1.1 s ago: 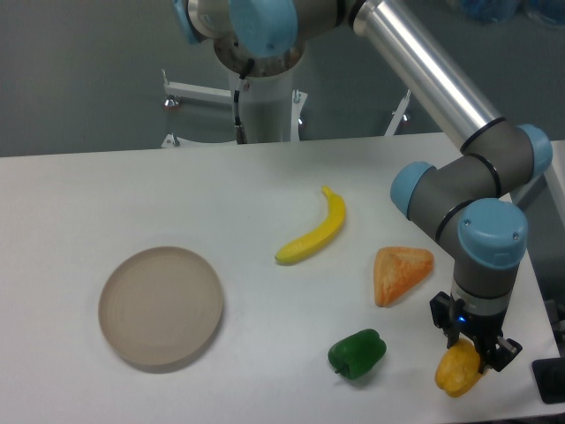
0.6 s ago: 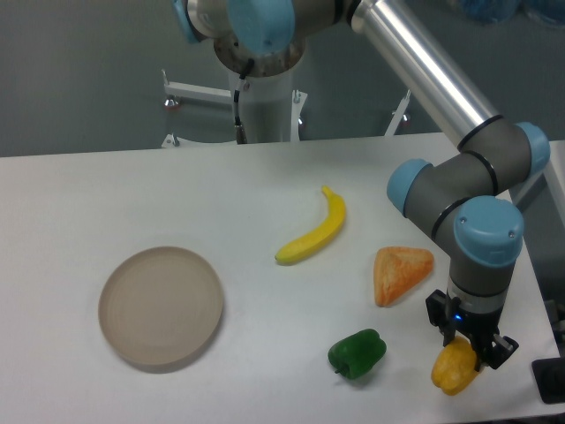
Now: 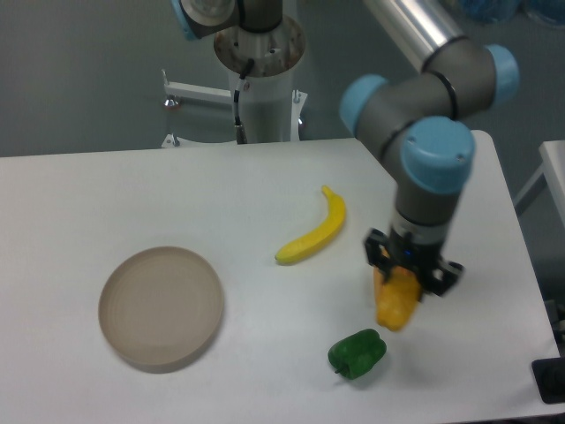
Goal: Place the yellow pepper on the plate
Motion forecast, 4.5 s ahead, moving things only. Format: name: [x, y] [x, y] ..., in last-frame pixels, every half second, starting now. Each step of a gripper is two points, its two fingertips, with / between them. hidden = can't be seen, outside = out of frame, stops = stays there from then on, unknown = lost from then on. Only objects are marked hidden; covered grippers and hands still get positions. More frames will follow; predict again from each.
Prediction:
yellow pepper: [397, 299] [282, 269] [202, 282] [164, 291] [158, 294] [160, 299] stops
gripper: [427, 300]/[399, 288] [303, 258]/[276, 251] [204, 273]/[176, 269] [175, 283]/[148, 278] [173, 285]/[148, 281] [175, 288]/[150, 284] [173, 289]/[148, 284] [182, 290]/[138, 282] [221, 284]/[170, 278] [319, 286]/[268, 276]

